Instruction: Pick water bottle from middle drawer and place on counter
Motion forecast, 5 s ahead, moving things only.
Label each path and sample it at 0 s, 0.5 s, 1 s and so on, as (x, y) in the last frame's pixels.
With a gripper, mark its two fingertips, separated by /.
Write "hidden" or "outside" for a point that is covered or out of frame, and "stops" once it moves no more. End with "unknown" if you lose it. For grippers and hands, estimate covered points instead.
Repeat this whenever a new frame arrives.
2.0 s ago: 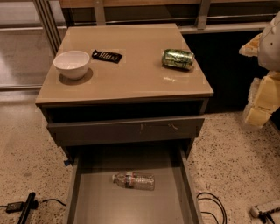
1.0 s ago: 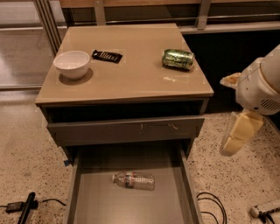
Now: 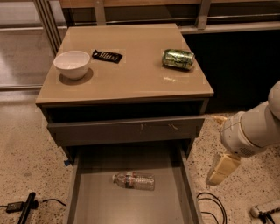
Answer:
robot gripper with yellow fingers: (212, 117)/(210, 183) (187, 129)/(192, 190) (171, 142)/(176, 197) (170, 148)/(171, 198) (168, 151)/(168, 198) (164, 154)/(162, 199) (154, 157)/(151, 198) (145, 163)/(142, 201) (142, 167)/(138, 199) (140, 171)/(136, 196) (139, 174)/(136, 192)

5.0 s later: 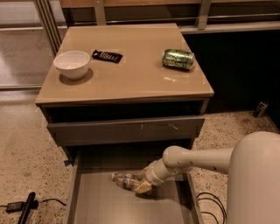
clear plastic water bottle: (133, 183) (133, 183) (134, 182) (138, 177) (145, 164) (152, 151) (154, 147) (150, 137) (147, 128) (144, 118) (134, 90)
robot gripper with yellow fingers: (139, 174)/(136, 192) (139, 175)/(136, 191) (140, 174)/(137, 192) (144, 169)/(142, 188) (152, 156)/(152, 174) (159, 143)/(162, 161) (162, 139)/(165, 157) (159, 128)/(163, 148) (157, 116)/(161, 139) (154, 106)/(157, 129) (143, 77)/(146, 101)

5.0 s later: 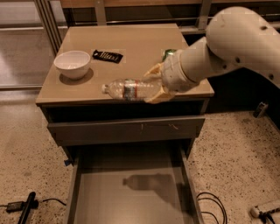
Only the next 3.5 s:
clear plastic water bottle: (134, 90) (122, 69) (115, 61) (120, 66) (124, 71) (126, 74) stops
robot gripper with yellow fingers: (143, 77)/(146, 101) (132, 58)/(134, 81) (123, 53)/(122, 73) (129, 57)/(129, 78) (133, 62)/(132, 82) (134, 65)/(133, 84) (134, 65)/(133, 84) (135, 64)/(131, 87)

